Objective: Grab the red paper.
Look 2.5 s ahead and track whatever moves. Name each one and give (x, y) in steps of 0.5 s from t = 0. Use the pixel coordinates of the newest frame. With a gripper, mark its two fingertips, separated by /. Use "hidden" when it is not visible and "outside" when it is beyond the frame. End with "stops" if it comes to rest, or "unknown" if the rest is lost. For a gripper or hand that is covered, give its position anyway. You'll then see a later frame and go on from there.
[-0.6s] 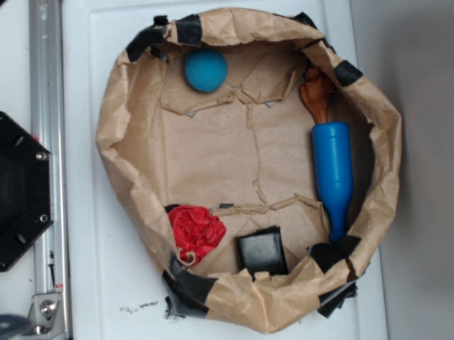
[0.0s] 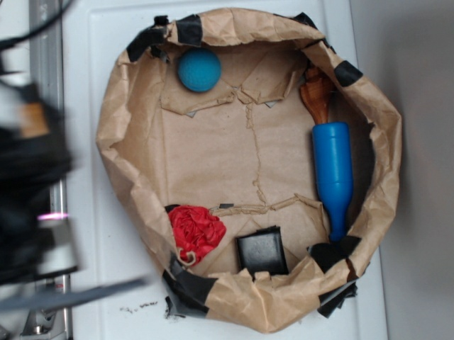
crumpled red paper: (196, 232) (193, 234) (191, 236) (185, 233) (176, 201) (199, 140)
robot's right gripper: (33, 122)/(45, 225) (214, 160)/(251, 225) (184, 210)/(214, 266) (161, 240)/(181, 291) (171, 199)/(183, 247) (222, 119)/(235, 166)

